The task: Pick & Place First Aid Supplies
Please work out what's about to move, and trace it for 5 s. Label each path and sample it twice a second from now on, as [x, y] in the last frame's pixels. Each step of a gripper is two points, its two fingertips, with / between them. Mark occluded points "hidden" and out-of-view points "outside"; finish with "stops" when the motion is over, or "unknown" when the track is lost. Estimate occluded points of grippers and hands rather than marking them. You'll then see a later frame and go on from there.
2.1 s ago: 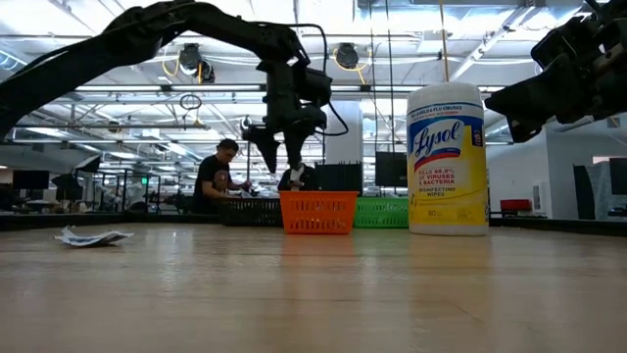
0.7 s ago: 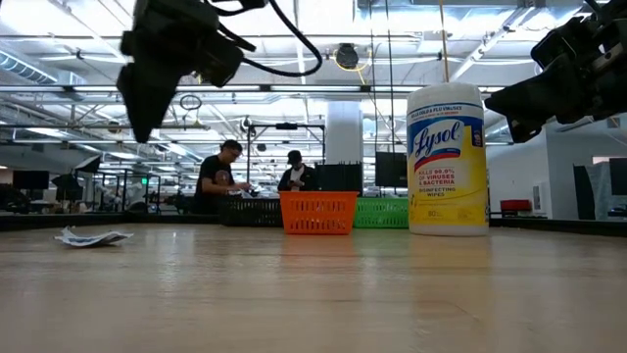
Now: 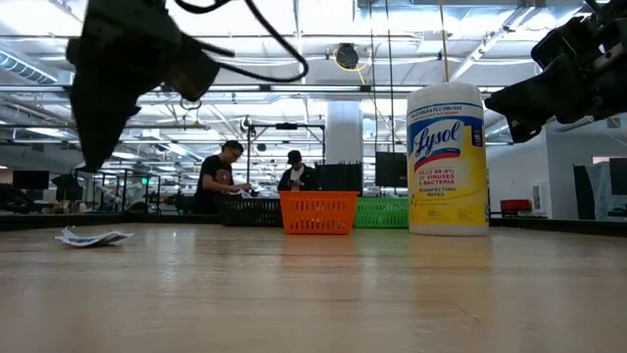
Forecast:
white first aid packet: [90, 236] [90, 236] [82, 230] [74, 230] [47, 236] [45, 236] [42, 239] [35, 242] [47, 223] [90, 167] [132, 159]
white printed sachet: [95, 239] [95, 239] [95, 238] [87, 240] [67, 241] [67, 241] [63, 242] [54, 243] stops
robot's left gripper: [97, 170]/[106, 161] [104, 227]/[108, 240] [98, 244]/[98, 255] [86, 247]/[85, 252] [84, 230]/[84, 231] [65, 229]/[66, 230] [55, 229]/[58, 235] [24, 254]/[23, 257] [33, 230]/[32, 231] [86, 174]/[87, 174] [153, 148]/[154, 147]

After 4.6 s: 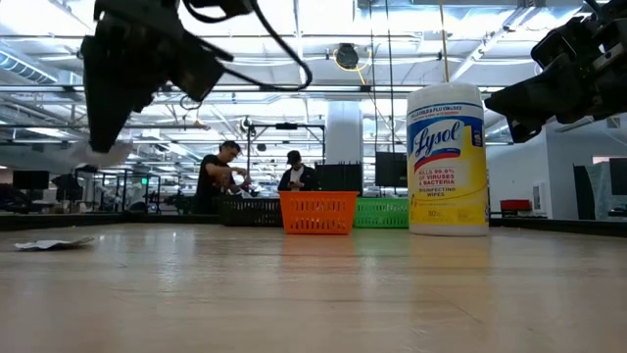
white first aid packet: [100, 154] [140, 160] [187, 166] [258, 170] [294, 185] hidden hidden hidden hidden hidden hidden
robot's left gripper: [91, 157]/[91, 157] [167, 153]/[167, 153] [173, 169]/[173, 168] [263, 171]/[263, 171] [312, 190]/[312, 190] [302, 193]/[311, 189] [290, 169]/[307, 161] [286, 162]/[307, 151] [195, 176]/[214, 168] [64, 186]/[76, 183] [61, 230]/[75, 230]

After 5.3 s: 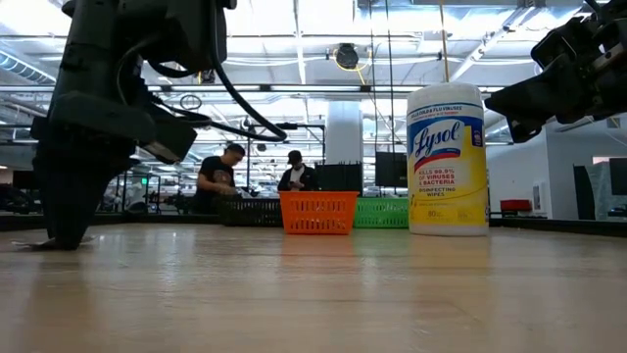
white printed sachet: [54, 243] [52, 241] [100, 177] [98, 139] [171, 148] [257, 156] [307, 172] hidden hidden hidden hidden
robot's left gripper: [62, 252]/[71, 257] [52, 255]/[54, 256] [104, 186]/[104, 186] [96, 138]/[96, 137] [164, 153]/[164, 153] [262, 154]/[262, 154] [313, 181]/[313, 181] [309, 196]/[317, 192] [301, 156]/[323, 141] [297, 123]/[317, 104] [258, 110]/[266, 83]

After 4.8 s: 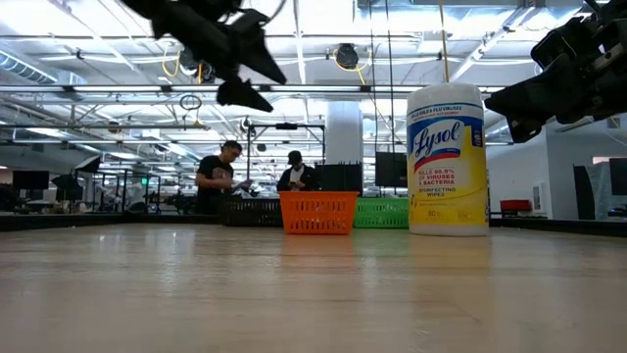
robot's left gripper: [278, 110]/[292, 83] [220, 119]/[224, 104] [179, 135]/[187, 122] [170, 149]/[175, 135] [167, 127]/[172, 111] [163, 121]/[171, 105] stops

